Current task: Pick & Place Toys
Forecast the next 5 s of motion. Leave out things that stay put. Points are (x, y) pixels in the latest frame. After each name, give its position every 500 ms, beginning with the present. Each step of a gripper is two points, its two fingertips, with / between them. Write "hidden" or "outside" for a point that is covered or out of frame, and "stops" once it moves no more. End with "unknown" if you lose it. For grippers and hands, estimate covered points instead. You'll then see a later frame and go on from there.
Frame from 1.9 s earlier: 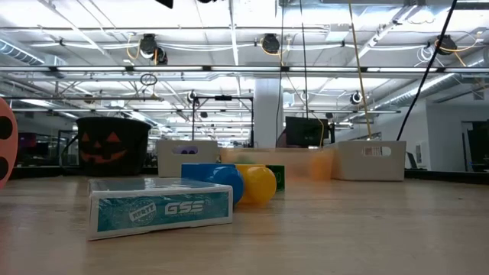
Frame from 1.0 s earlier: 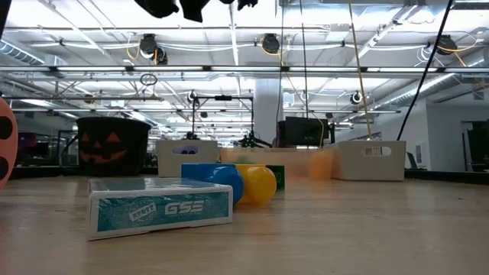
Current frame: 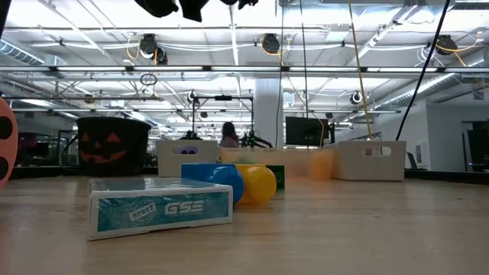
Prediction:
green ball: hidden hidden hidden hidden (275, 39) (272, 70) (268, 108) (264, 146) hidden hidden hidden
robot's left gripper: outside outside outside (260, 12)/outside (253, 25)/(248, 4) (235, 19)/outside outside outside outside outside outside
robot's right gripper: outside outside outside outside (279, 42)/(283, 41) (267, 96)/(270, 98) (271, 141)/(274, 143) (277, 158)/(279, 159) (283, 170)/(285, 171) (285, 174)/(287, 174) (287, 175)/(290, 173)

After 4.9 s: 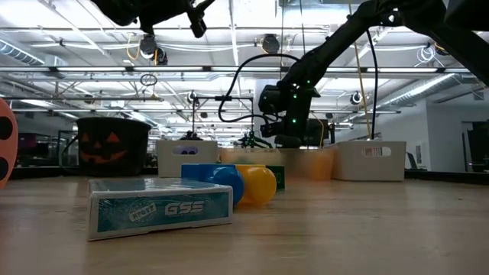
robot's left gripper: outside outside outside outside (222, 18)/outside (199, 75)/(213, 58) (192, 138)/(217, 129) (188, 157)/(213, 152) (196, 156)/(220, 149) (210, 152)/(233, 143) (200, 155)/(240, 140)
robot's right gripper: (287, 175)/(290, 173) (282, 156)/(286, 154) (256, 102)/(265, 105) (249, 63)/(259, 71) (268, 53)/(275, 68) (304, 23)/(305, 50) (325, 2)/(320, 36) (330, 13)/(325, 45) stops

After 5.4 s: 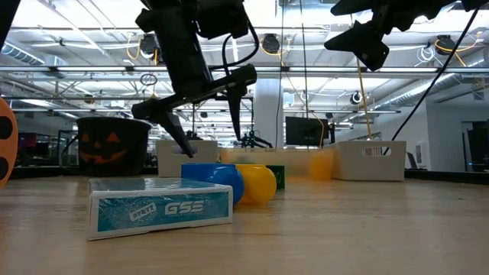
green block: hidden hidden hidden hidden hidden hidden hidden hidden (202, 146) (204, 75) (205, 4)
robot's left gripper: (192, 156)/(238, 140) (180, 180)/(227, 170) (181, 179)/(227, 170) (169, 180)/(216, 173) (167, 180)/(215, 174) (167, 180)/(215, 174) (179, 179)/(205, 176) (182, 178)/(203, 175) (190, 161)/(209, 156) (228, 64)/(239, 50) outside
robot's right gripper: (332, 16)/(326, 47) (331, 16)/(326, 47) (331, 16)/(326, 47) (333, 21)/(328, 51) (335, 23)/(329, 54) (335, 23)/(329, 53) (334, 23)/(329, 53) (335, 23)/(329, 54) (334, 23)/(329, 53) (328, 5)/(321, 37) outside

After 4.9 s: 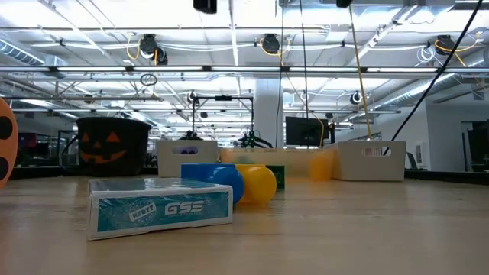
green block: (205, 4) hidden hidden hidden (289, 0) (292, 0) (294, 0) (293, 0) (291, 0) (291, 0) hidden
robot's left gripper: outside outside outside outside outside outside outside outside (294, 2)/outside stops
robot's right gripper: outside outside outside outside outside outside outside/(296, 5) outside outside outside outside

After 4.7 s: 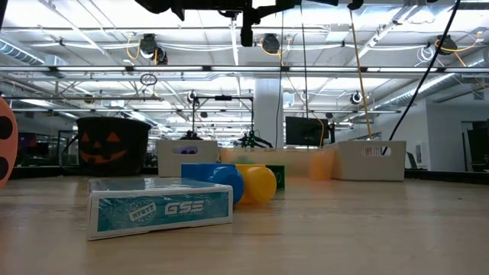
green block: (291, 0) hidden hidden (287, 24) (265, 88) (264, 139) (273, 163) (278, 173) stops
robot's left gripper: (294, 5)/outside (292, 7)/outside (281, 15)/outside (250, 19)/outside (235, 19)/outside (236, 19)/outside (238, 20)/outside (242, 15)/outside (243, 14)/outside (240, 9)/outside (223, 33)/outside
robot's right gripper: outside outside outside (286, 24)/(290, 22) (266, 85)/(270, 85) (268, 134)/(271, 134) (272, 160)/(276, 161) (270, 159)/(275, 160) (265, 144)/(274, 147) (265, 82)/(272, 88) (272, 38)/(276, 52)

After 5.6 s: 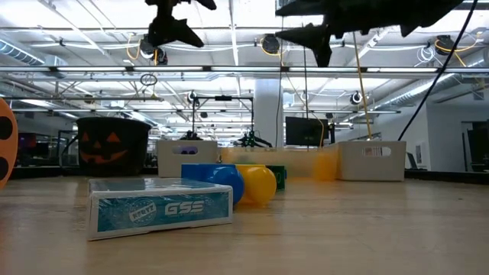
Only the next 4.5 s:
robot's left gripper: (201, 46)/(213, 9) (178, 35)/outside (197, 88)/(235, 28) (204, 128)/(238, 85) (186, 130)/(210, 78) (188, 133)/(224, 76) (195, 140)/(241, 93) (190, 180)/(243, 141) (180, 185)/(226, 155) (164, 188)/(208, 166)
robot's right gripper: (275, 15)/(275, 34) outside/(310, 7) outside/(327, 4) outside/(323, 22) (331, 1)/(321, 27) (331, 1)/(321, 27) (332, 1)/(321, 27) (333, 5)/(323, 30) (334, 8)/(323, 31) (336, 14)/(325, 36)

